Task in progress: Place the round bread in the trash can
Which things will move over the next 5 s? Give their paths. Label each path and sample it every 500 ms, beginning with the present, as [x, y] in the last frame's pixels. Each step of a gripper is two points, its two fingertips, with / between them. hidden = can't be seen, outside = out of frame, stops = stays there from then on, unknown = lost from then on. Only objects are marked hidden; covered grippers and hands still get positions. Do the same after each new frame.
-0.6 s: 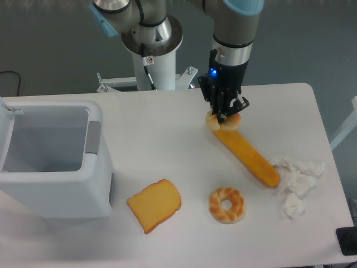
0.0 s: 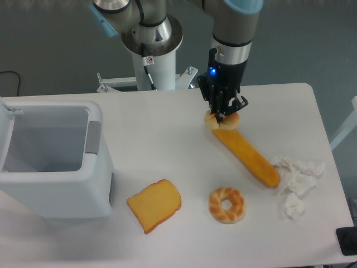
round knotted bread roll: [222, 121] [222, 122] [222, 123] [216, 127] [202, 132] [178, 130] [147, 127] [112, 123] [78, 120] [52, 118] [38, 124]
gripper: [216, 120]/[214, 118] [217, 120]/[215, 118] [218, 121]/[215, 119] [213, 127]/[210, 126] [200, 137]/[196, 135] [178, 133]/[174, 131] [143, 130]/[140, 128] [111, 127]/[107, 125] [75, 121]/[71, 119] [48, 119]/[44, 117] [35, 127]/[30, 124]

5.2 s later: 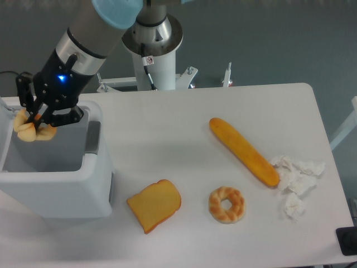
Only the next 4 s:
round knotted bread roll: [34, 127] [32, 130] [36, 133] [42, 137] [50, 141] [82, 170] stops
gripper: [31, 131]/[26, 127] [31, 134]/[24, 129] [39, 139]/[17, 124] [42, 138]/[17, 121] [51, 137]/[22, 119] [56, 138]/[19, 115] [63, 137]/[24, 110] [109, 134]/[69, 116] [148, 127]/[115, 114]

